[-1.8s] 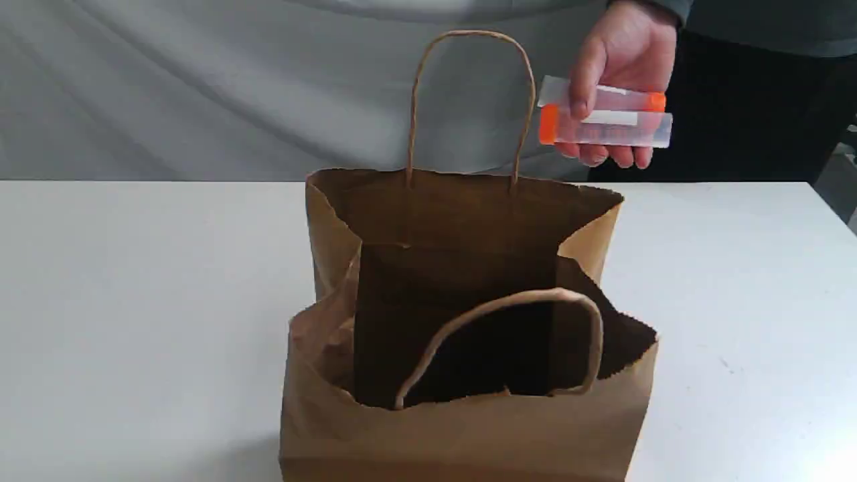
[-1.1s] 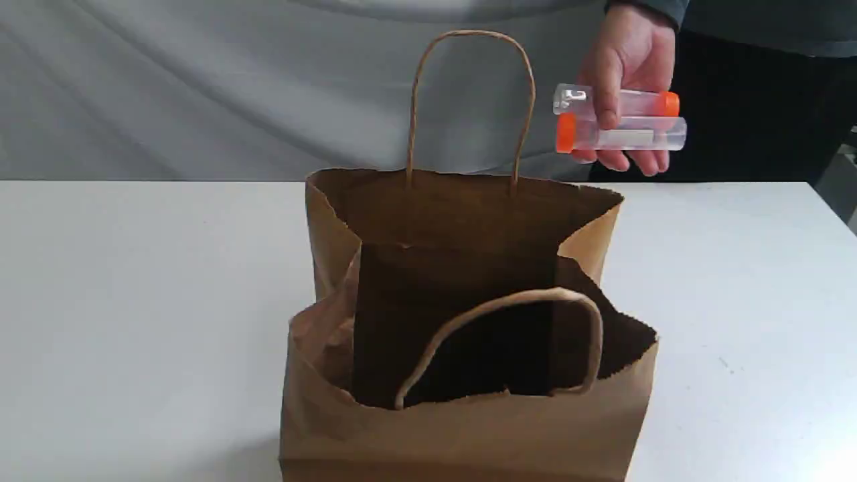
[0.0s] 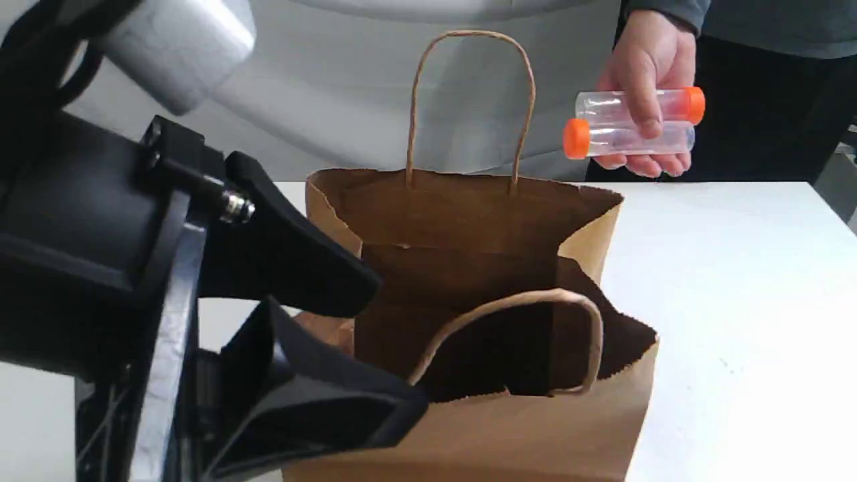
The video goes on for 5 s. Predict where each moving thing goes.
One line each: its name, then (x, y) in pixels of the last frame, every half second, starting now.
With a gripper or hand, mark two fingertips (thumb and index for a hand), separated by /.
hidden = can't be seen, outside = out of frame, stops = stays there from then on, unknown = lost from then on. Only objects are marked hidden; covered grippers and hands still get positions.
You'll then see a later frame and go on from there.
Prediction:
brown paper bag: (466, 341) (466, 341) (466, 341) (466, 341) (468, 341) (469, 341) (468, 342) (467, 342) (466, 343) (466, 340) (436, 336)
clear tube with orange cap: (640, 108) (629, 103) (622, 104) (622, 101) (627, 100) (614, 98) (603, 88) (597, 72) (591, 57) (591, 53) (583, 32)
clear tube with orange cap: (629, 138) (615, 137) (609, 137) (609, 132) (613, 132) (601, 129) (591, 117) (585, 103) (578, 89) (579, 84) (561, 63)
left gripper: (423, 404)/(376, 285) (499, 382)/(437, 271) (504, 369)/(467, 311) (498, 354)/(482, 334) (502, 353)/(487, 334) (501, 351)/(487, 333) (500, 354)/(487, 336) (500, 361)/(487, 343) (499, 368)/(486, 349) (497, 369)/(485, 351) (541, 241)/(532, 229)
right gripper: outside outside outside outside outside outside (634, 59)/(647, 68) (595, 128)/(615, 132) (556, 196)/(582, 195) (542, 228)/(562, 225) (539, 204)/(555, 205)
human hand: (651, 131)/(605, 162) (631, 115)/(590, 163) (605, 104)/(582, 164) (585, 92)/(581, 160) (583, 90)/(585, 159) (568, 87)/(572, 155) (557, 75)/(561, 143) (552, 58)/(556, 130) (548, 40)/(550, 116) (549, 35)/(552, 115) (534, 12)/(532, 93)

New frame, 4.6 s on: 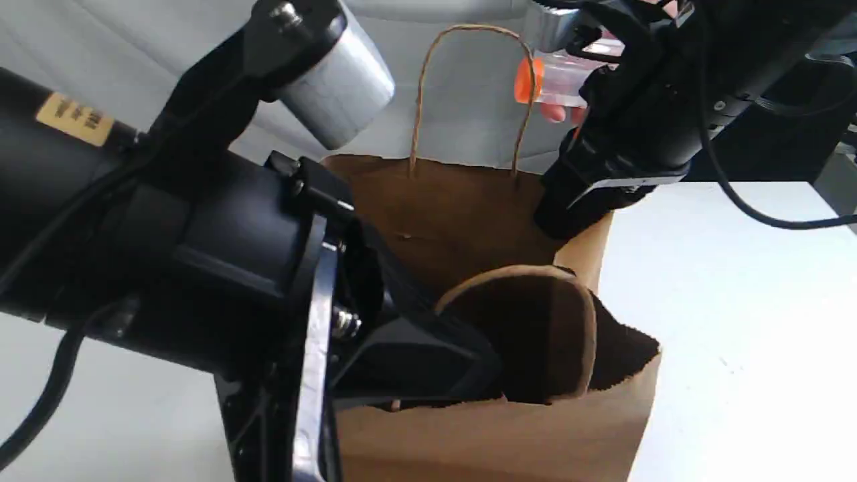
brown paper bag: (466, 339) (428, 335) (359, 340) (368, 339) (377, 338) (386, 337) (424, 264) (428, 258) (417, 282) (414, 289) (415, 290)
clear tube with orange cap: (592, 54) (581, 27) hidden hidden hidden hidden hidden hidden hidden hidden hidden
clear tube with orange cap: (580, 84) (556, 58) hidden hidden hidden hidden hidden hidden hidden hidden hidden
left gripper: (497, 368)/(485, 351) (552, 209)/(544, 198) (566, 115)/(557, 104) (553, 120)/(543, 109) (539, 126)/(529, 114) (525, 131)/(516, 119) (467, 155)/(459, 144) (423, 148)/(416, 139) (406, 164)/(400, 155) (404, 197)/(399, 188) (374, 209)/(368, 198)
right gripper: (542, 229)/(560, 226) (538, 198)/(554, 199) (508, 218)/(521, 220) (508, 212)/(521, 214) (508, 207)/(522, 208) (509, 201)/(522, 202) (532, 141)/(546, 143) (528, 144)/(543, 146) (518, 171)/(532, 172) (516, 179)/(531, 181) (517, 179)/(532, 180)
human hand: (550, 36)/(553, 116) (530, 5)/(526, 87) (477, 3)/(499, 16) outside outside outside (662, 145)/(716, 165) (662, 137)/(712, 153) (668, 133)/(706, 147) (674, 136)/(700, 150) (674, 137)/(696, 151)

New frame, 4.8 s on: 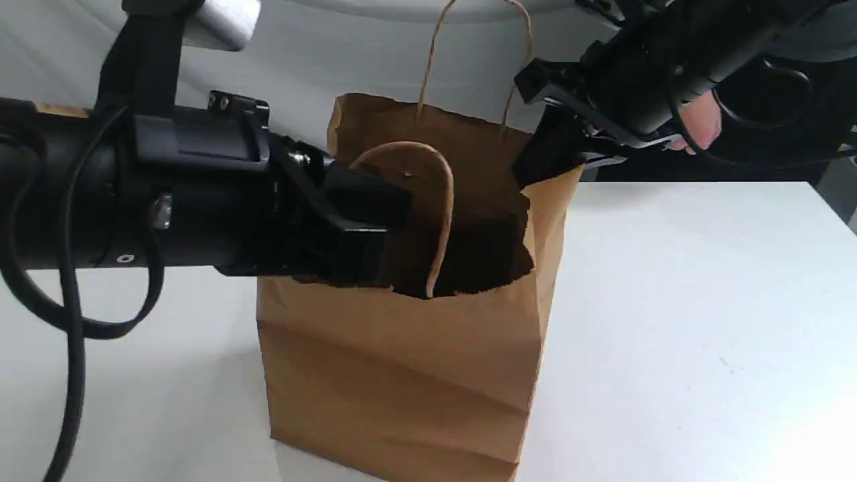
left gripper: (408, 206)/(402, 197) (322, 212)/(316, 200) (235, 218)/(231, 204) (190, 223)/(185, 206) (175, 225)/(169, 208) (119, 178)/(114, 160) outside outside outside outside outside
right gripper: (517, 179)/(532, 181) (517, 178)/(532, 180) (518, 176)/(533, 178) (512, 171)/(539, 181) (509, 143)/(553, 160) (580, 69)/(608, 83) outside outside outside outside outside
human hand: (674, 137)/(696, 151) (674, 137)/(696, 151) (674, 138)/(696, 151) (668, 138)/(695, 151) (653, 135)/(693, 152) (677, 133)/(684, 163) (704, 135)/(681, 165) stops

